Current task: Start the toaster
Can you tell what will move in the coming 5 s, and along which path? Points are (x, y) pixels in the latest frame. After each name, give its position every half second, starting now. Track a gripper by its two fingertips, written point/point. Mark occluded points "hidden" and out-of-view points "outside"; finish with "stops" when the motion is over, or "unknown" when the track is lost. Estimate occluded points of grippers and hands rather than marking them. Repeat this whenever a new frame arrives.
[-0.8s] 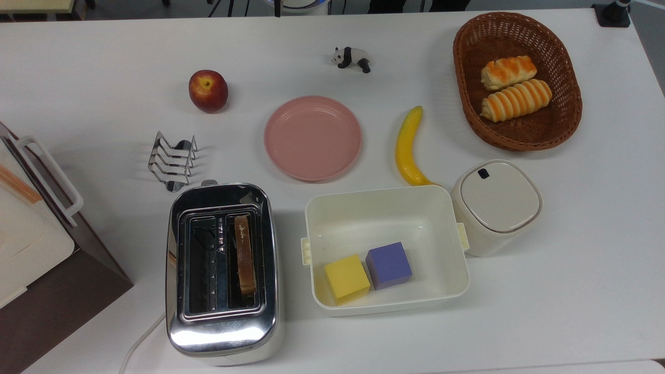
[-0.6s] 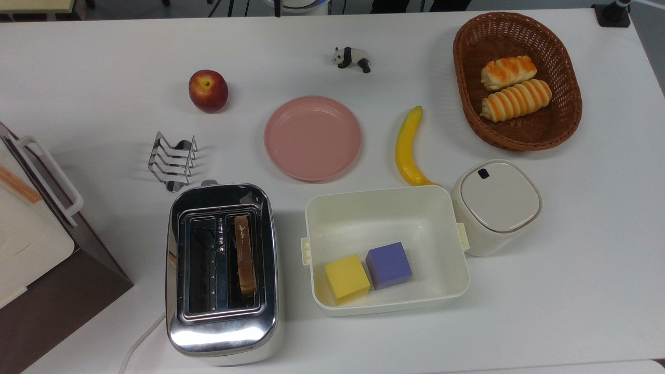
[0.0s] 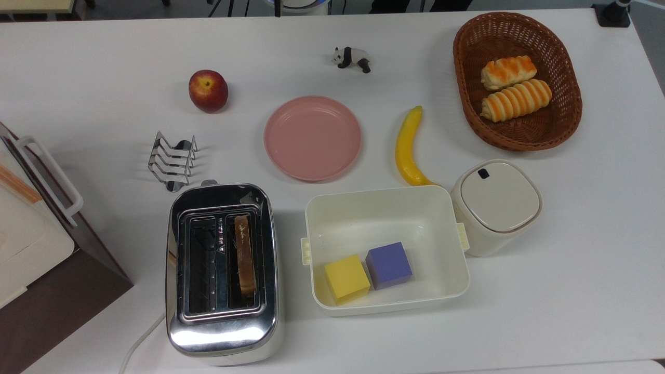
gripper: outside/(276, 11) (230, 9)/(261, 15) (239, 23)/(239, 23) (213, 105)/(213, 105) (214, 160)/(214, 160) (212, 176)/(212, 176) (207, 178)/(208, 178) (204, 186)/(205, 186) (205, 189)/(205, 189) (206, 193)/(206, 193) (207, 196)/(207, 196)

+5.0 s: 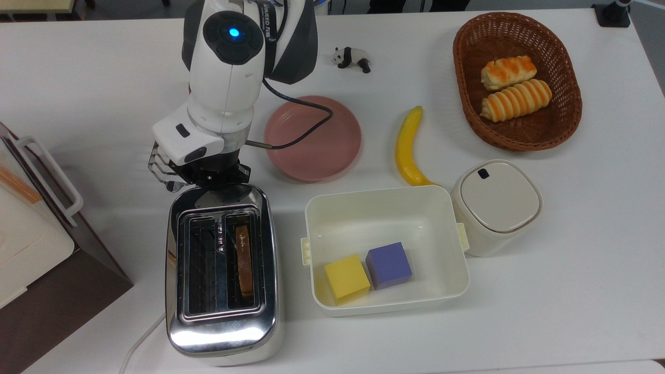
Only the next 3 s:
gripper: (207, 196)/(207, 196) (206, 196)/(207, 196) (180, 162)/(181, 162) (202, 98)/(203, 98) (230, 26)/(231, 27) (236, 23)/(244, 24) (236, 11)/(289, 16)

